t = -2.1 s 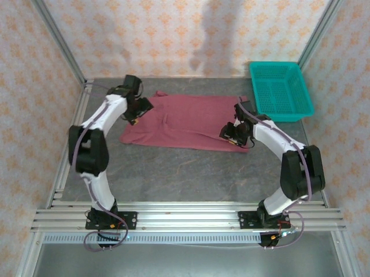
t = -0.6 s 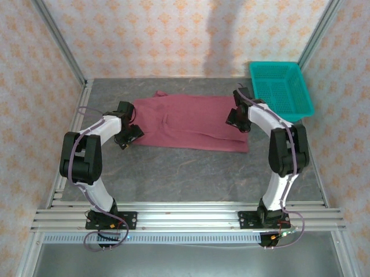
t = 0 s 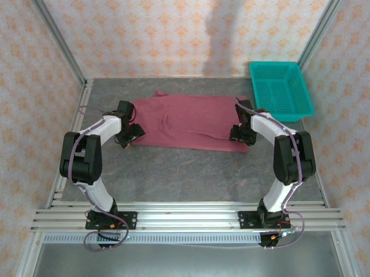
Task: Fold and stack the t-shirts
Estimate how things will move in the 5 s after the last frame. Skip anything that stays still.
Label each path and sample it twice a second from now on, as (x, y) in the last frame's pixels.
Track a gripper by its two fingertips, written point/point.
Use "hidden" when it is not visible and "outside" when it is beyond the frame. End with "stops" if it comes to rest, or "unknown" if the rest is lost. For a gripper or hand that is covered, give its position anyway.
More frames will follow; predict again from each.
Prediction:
maroon t-shirt: (187, 122) (187, 122) (187, 122) (187, 122) (187, 122) (187, 122) (186, 124) (186, 136) (187, 148) stops
robot's left gripper: (129, 143)/(140, 136) (129, 143)/(140, 136) (129, 144)/(140, 137) (126, 142)/(139, 134) (113, 135)/(126, 125) (124, 144)/(132, 137) (125, 142)/(125, 142) (122, 160)/(122, 160) (120, 176)/(123, 174) (113, 125)/(126, 113) (150, 118)/(156, 112)
robot's right gripper: (234, 140)/(246, 142) (238, 137)/(244, 138) (239, 127)/(244, 128) (240, 120)/(253, 124) (234, 135)/(249, 142) (232, 144)/(243, 152) (241, 149)/(242, 149) (246, 162)/(246, 162) (250, 174)/(250, 174) (241, 144)/(257, 154) (228, 127)/(244, 134)

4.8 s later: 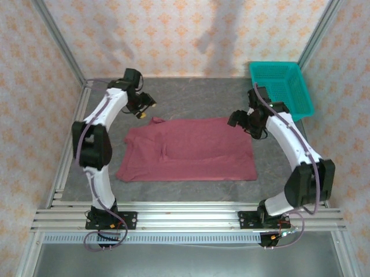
robot's left gripper: (144, 113)/(152, 106) (150, 118)/(156, 113) (152, 120)/(157, 115) (156, 117)/(156, 117) (156, 105)/(156, 105) (154, 98)/(154, 98) (167, 113)/(167, 113) (164, 127)/(177, 125) (154, 105)/(162, 101) (155, 115)/(162, 112) (157, 114)/(160, 113)
robot's right gripper: (232, 125)/(248, 133) (225, 125)/(240, 133) (223, 127)/(238, 134) (222, 136)/(236, 143) (226, 145)/(240, 150) stops

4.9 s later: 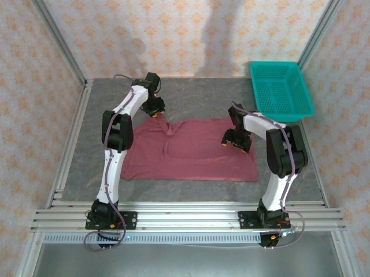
robot's left gripper: (157, 115)/(161, 113) (157, 113)/(157, 113) (142, 102)/(142, 102) (130, 108)/(130, 108) (127, 109)/(127, 109) (128, 109)/(128, 109) (128, 110)/(128, 110) (128, 107)/(128, 107) (128, 108)/(128, 108) (128, 117)/(128, 117) (124, 139)/(124, 139)
robot's right gripper: (227, 145)/(241, 150) (227, 145)/(242, 150) (229, 126)/(243, 132) (231, 116)/(245, 120) (232, 111)/(245, 113) (234, 112)/(244, 113) (237, 114)/(240, 114) (241, 114)/(241, 114) (244, 112)/(244, 112) (248, 121)/(248, 121) (251, 130)/(251, 130)

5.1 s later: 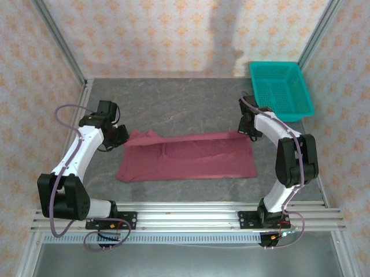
robot's left gripper: (123, 141)/(123, 141) (120, 153)/(120, 153) (116, 167)/(124, 162) (114, 149)/(127, 141) (134, 152)/(142, 150) (136, 150)/(143, 149) (142, 151)/(146, 151) (144, 157)/(144, 157) (137, 154)/(147, 154) (144, 154)/(152, 154) (149, 153)/(152, 154)
robot's right gripper: (251, 132)/(251, 132) (249, 142)/(250, 142) (246, 150)/(255, 153) (237, 141)/(252, 148) (224, 146)/(239, 152) stops

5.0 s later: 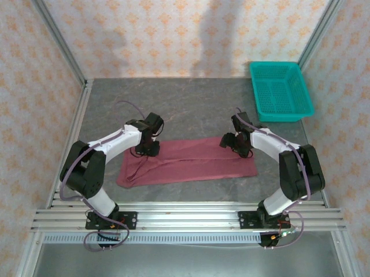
maroon t-shirt: (187, 160) (187, 160) (187, 160) (187, 160) (187, 160) (187, 160) (188, 161) (189, 161) (187, 157) (182, 148) (177, 139)
robot's left gripper: (149, 153)/(152, 153) (149, 156)/(149, 156) (156, 164)/(156, 164) (163, 171)/(163, 171) (160, 176)/(169, 176) (135, 164)/(147, 159) (122, 176)/(132, 172) (118, 148)/(130, 140) (136, 157)/(140, 155) (147, 131)/(150, 130) (156, 102)/(159, 101)
robot's right gripper: (224, 146)/(238, 152) (224, 146)/(238, 152) (225, 146)/(239, 152) (225, 147)/(239, 153) (225, 148)/(239, 154) (224, 148)/(238, 154) (227, 151)/(241, 156) (229, 135)/(244, 142) (233, 152)/(238, 154) (228, 156)/(233, 158) (200, 161)/(206, 164)

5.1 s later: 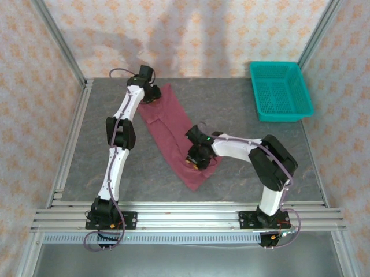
maroon t-shirt: (176, 137) (169, 138) (161, 138) (161, 138) (161, 138) (161, 138) (160, 139) (159, 142) (158, 138) (157, 133) (156, 133)
robot's left gripper: (155, 99)/(157, 98) (154, 94)/(160, 90) (131, 69)/(145, 59) (133, 174)/(147, 168) (138, 192)/(148, 186) (142, 193)/(145, 190) (145, 188)/(145, 188) (148, 193)/(148, 193) (143, 181)/(143, 181) (132, 158)/(132, 158) (131, 148)/(131, 148)
robot's right gripper: (190, 162)/(195, 166) (158, 165)/(163, 174) (175, 143)/(188, 153) (185, 175)/(198, 176) (180, 184)/(192, 185) (185, 185)/(191, 186) (185, 184)/(185, 184) (185, 188)/(185, 188) (185, 178)/(185, 178) (179, 148)/(179, 148) (178, 135)/(178, 135)

